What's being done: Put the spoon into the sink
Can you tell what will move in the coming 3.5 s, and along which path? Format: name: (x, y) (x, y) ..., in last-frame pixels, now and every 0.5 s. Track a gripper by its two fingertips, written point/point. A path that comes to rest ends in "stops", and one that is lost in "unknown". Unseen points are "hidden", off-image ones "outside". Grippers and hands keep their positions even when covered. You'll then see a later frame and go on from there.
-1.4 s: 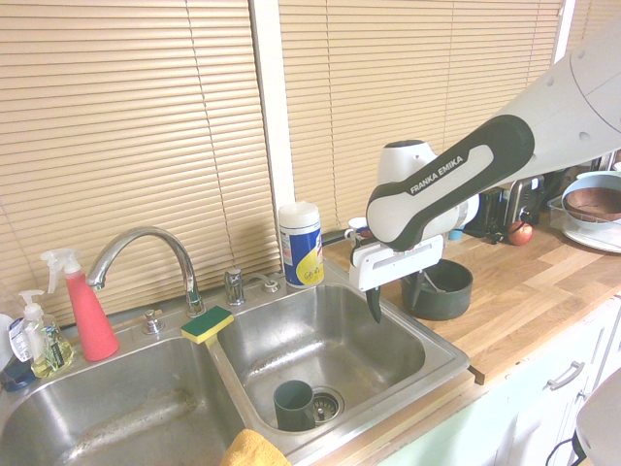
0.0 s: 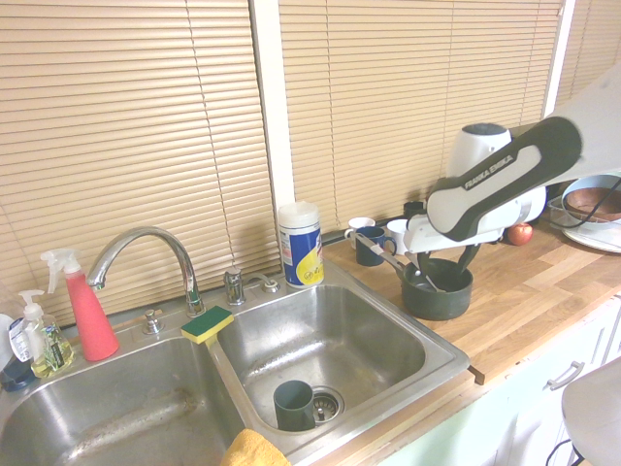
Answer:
metal spoon: (436, 287) (436, 287) (436, 287) (436, 288) (428, 289) (395, 289) (362, 290) (341, 290)
robot gripper: (423, 280)/(457, 275) (421, 289)/(456, 285) (425, 288)/(453, 286) (429, 288)/(445, 287) (423, 288)/(430, 287) (389, 288)/(396, 286) (356, 288)/(362, 285) (334, 287)/(340, 284)

